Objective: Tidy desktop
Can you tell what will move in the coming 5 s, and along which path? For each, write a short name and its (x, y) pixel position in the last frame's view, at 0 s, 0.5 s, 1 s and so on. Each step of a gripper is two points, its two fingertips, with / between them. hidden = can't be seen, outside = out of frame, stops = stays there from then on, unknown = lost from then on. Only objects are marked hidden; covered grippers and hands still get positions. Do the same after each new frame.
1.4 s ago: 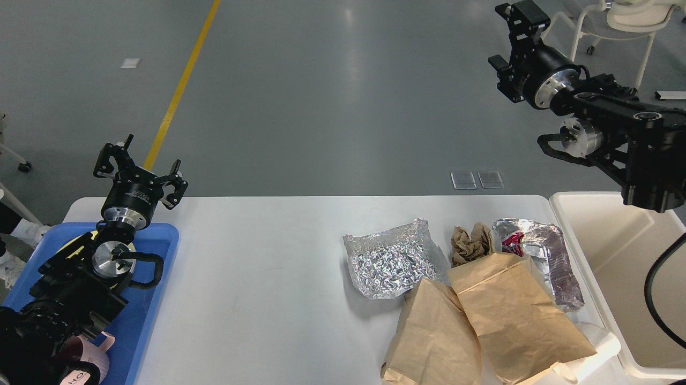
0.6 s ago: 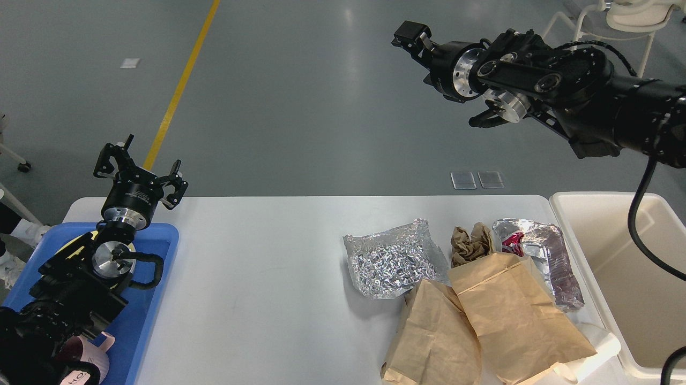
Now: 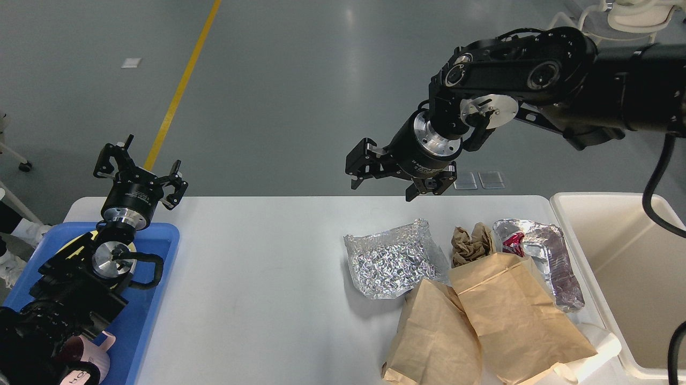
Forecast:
brown paper bag: (519, 318) (519, 318) (519, 318) (519, 318) (519, 318) (518, 317) (515, 316) (513, 315) (510, 310) (515, 299) (507, 263)
brown paper bag: (434, 338) (434, 338) (434, 338) (434, 338) (434, 338) (434, 338) (433, 338) (431, 338) (426, 337) (421, 335) (418, 335)
robot's right gripper: (355, 181)/(404, 192) (381, 176)/(433, 179) (392, 201)/(450, 197) (392, 237)/(449, 235) (502, 259)/(553, 255) (548, 300)/(599, 308) (525, 279)/(572, 294) (538, 313)/(577, 326) (527, 341)/(527, 341) (524, 343)/(524, 343) (530, 301)/(530, 301)

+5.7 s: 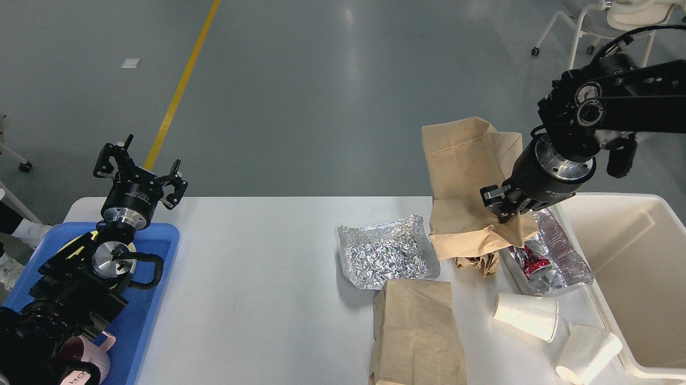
brown paper bag: (473, 190) (448, 184) (569, 191) (663, 225) (679, 242) (657, 334) (646, 346) stops
robot's right gripper: (501, 214)/(501, 214) (481, 209)/(481, 209) (579, 215)/(579, 215) outside (669, 254)/outside (655, 259)/outside (581, 183)/(625, 205) (458, 159)/(511, 163) (424, 213)/(485, 213) (424, 226)/(482, 234) (389, 310)/(441, 320)

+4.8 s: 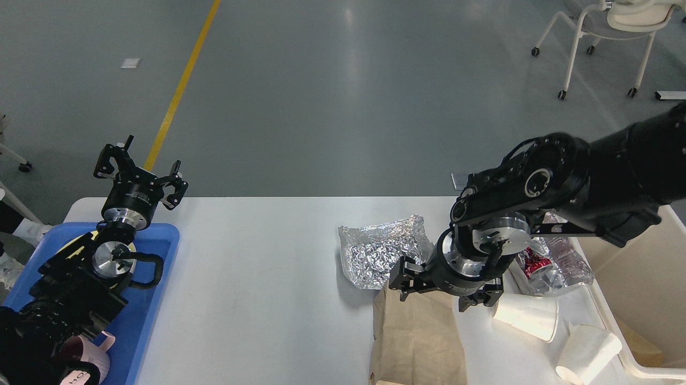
brown paper bag: (418, 335) (418, 335) (417, 337) (422, 339) (431, 338) (445, 264) (451, 209) (559, 214) (666, 219) (675, 248) (632, 308)
robot's right gripper: (406, 291)/(459, 301) (383, 326)/(431, 338) (398, 342)/(415, 348) (407, 344)/(407, 344) (417, 340)/(417, 340) (426, 260)/(426, 260) (439, 196)/(439, 196) (574, 178)/(574, 178) (670, 205)/(670, 205) (668, 219)/outside (657, 219)/outside

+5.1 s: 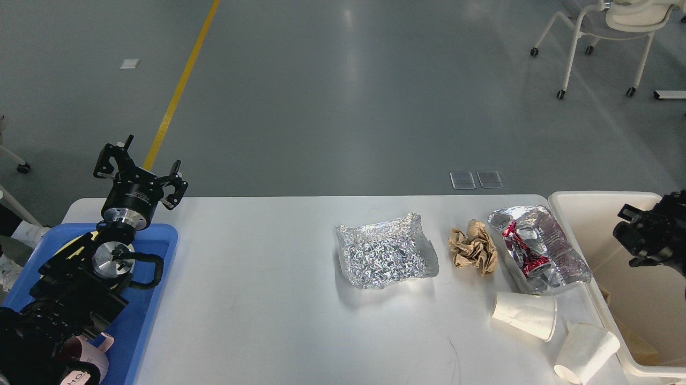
crushed red can: (528, 252) (528, 252) (528, 252) (528, 252) (528, 252) (530, 255) (538, 265) (541, 264) (541, 264) (541, 268) (540, 250)
robot's right gripper: (637, 208)/outside (483, 157)/(530, 171) (360, 231)/(421, 230) (415, 223)/(469, 234) (503, 236)/(548, 259) (540, 253)/(562, 277) (548, 254)/(569, 279) (570, 243)/(595, 267) (574, 268)/(601, 290) (587, 294)/(587, 294) (586, 283)/(586, 283)

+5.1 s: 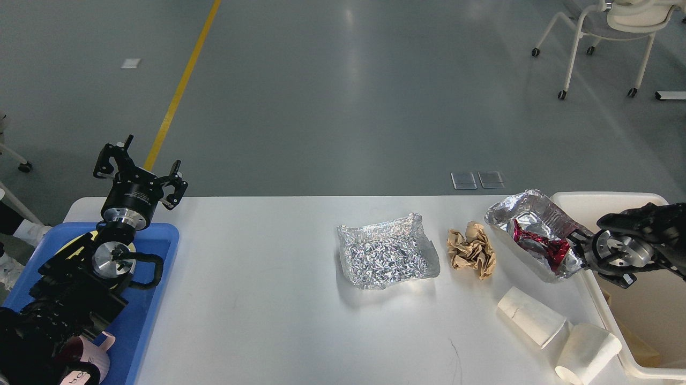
smooth foil tray: (539, 235) (492, 156) (396, 224) (497, 200) (602, 210) (647, 249) (616, 299) hidden hidden hidden hidden
crushed red can: (540, 244) (489, 152) (375, 230) (479, 200) (593, 208) (654, 244) hidden hidden hidden hidden hidden
robot's right gripper: (590, 262)/(590, 262) (546, 165)/(546, 165) (457, 202)/(457, 202) (553, 198)/(553, 198) outside outside outside (572, 140)/(604, 170) (424, 109)/(466, 127) (356, 184)/(412, 183) (396, 221)/(451, 224)

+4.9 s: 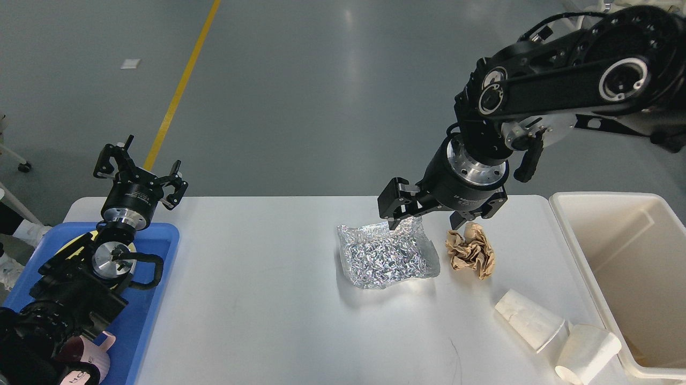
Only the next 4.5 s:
robot's right gripper: (391, 218)/(448, 218) (420, 233)/(465, 252) (445, 234)/(482, 259) (441, 244)/(476, 270) (440, 246)/(476, 272) (446, 246)/(481, 272) (476, 239)/(510, 266) (469, 235)/(497, 265) (474, 247)/(474, 247) (479, 242)/(479, 242)

